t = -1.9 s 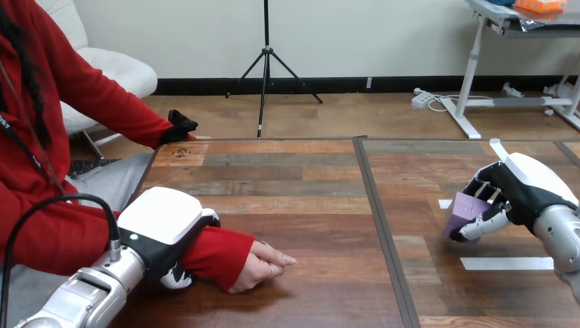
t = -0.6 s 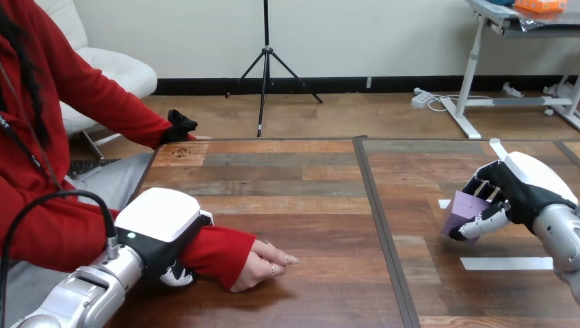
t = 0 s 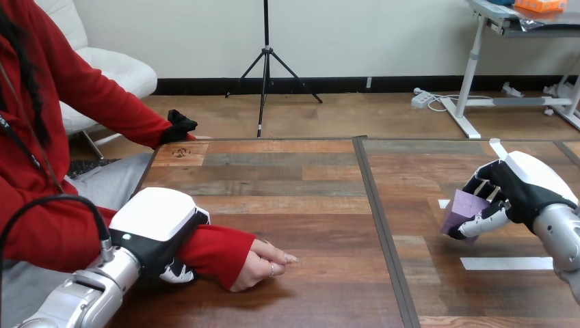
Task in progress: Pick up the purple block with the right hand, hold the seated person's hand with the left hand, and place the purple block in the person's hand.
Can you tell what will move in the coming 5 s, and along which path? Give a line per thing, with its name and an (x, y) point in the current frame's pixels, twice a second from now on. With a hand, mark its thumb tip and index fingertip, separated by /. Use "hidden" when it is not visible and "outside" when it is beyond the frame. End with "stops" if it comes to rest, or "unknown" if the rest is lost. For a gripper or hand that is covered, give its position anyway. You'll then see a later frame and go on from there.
purple block: (466, 216) (459, 209) (452, 196) (436, 183) (419, 176) (403, 173) (387, 167) (372, 160) (354, 158) (341, 160) (335, 162)
left robot hand: (196, 275)/(208, 227) (204, 271)/(212, 226) (208, 270)/(211, 225) (214, 266)/(213, 222) (221, 256)/(215, 213) (226, 246)/(218, 202) (231, 240)/(222, 195) (235, 234)/(225, 188) (240, 229)/(228, 185) (245, 225)/(232, 182) (248, 221)/(236, 179)
right robot hand: (450, 232)/(460, 196) (444, 227)/(454, 189) (436, 214)/(449, 175) (421, 202)/(433, 163) (403, 196)/(414, 156) (388, 192)/(399, 151) (373, 187)/(383, 145) (357, 181)/(366, 138) (341, 180)/(349, 135) (328, 183)/(336, 136) (322, 185)/(328, 137)
person's right hand (with ring): (296, 259)/(285, 269) (298, 259)/(285, 269) (300, 258)/(288, 267) (304, 248)/(292, 258) (308, 226)/(304, 243) (310, 200)/(322, 234) (315, 182)/(334, 237) (318, 167)/(343, 237) (316, 157)/(348, 231) (318, 151)/(350, 220) (318, 147)/(344, 204)

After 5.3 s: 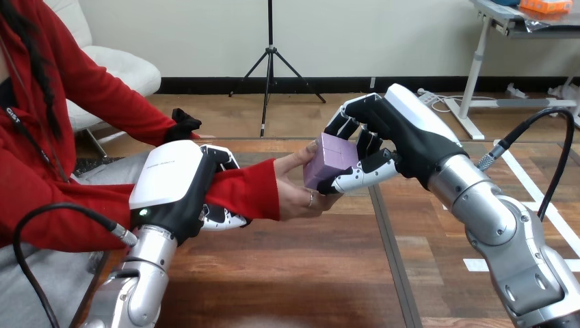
purple block: (331, 163) (328, 165) (326, 166) (324, 168) (320, 167) (327, 161) (334, 159) (337, 163) (338, 169) (322, 208) (298, 248)
left robot hand: (249, 218)/(237, 177) (249, 218)/(238, 176) (249, 218)/(238, 175) (249, 217)/(238, 175) (252, 217)/(241, 171) (266, 211)/(251, 151) (280, 201)/(261, 135) (290, 191)/(268, 127) (298, 185)/(274, 123) (293, 199)/(271, 138) (286, 212)/(268, 154)
right robot hand: (318, 187)/(323, 138) (316, 188)/(321, 139) (313, 190)/(318, 140) (311, 192)/(316, 141) (307, 190)/(313, 140) (295, 185)/(301, 140) (290, 176)/(293, 140) (295, 164)/(292, 139) (300, 157)/(290, 140) (307, 160)/(296, 143) (318, 161)/(303, 142)
person's right hand (with ring): (318, 144)/(340, 194) (316, 145)/(339, 195) (313, 146)/(337, 197) (311, 147)/(336, 198) (308, 145)/(337, 197) (317, 138)/(345, 193) (326, 136)/(351, 194) (331, 140)/(352, 200) (334, 146)/(352, 208) (316, 183)/(327, 244) (292, 223)/(299, 280)

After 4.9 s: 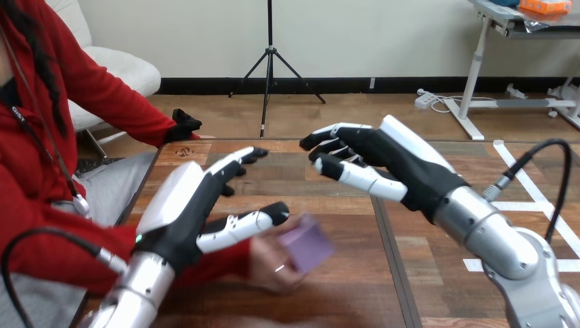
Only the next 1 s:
purple block: (305, 245) (275, 245) (264, 238)
left robot hand: (288, 211)/(267, 152) (274, 212)/(272, 159) (257, 222)/(273, 170)
right robot hand: (314, 162)/(301, 144) (340, 153)/(321, 129) (375, 161)/(349, 124)
person's right hand (with ring): (300, 218)/(304, 276) (264, 225)/(283, 270) (252, 221)/(275, 260)

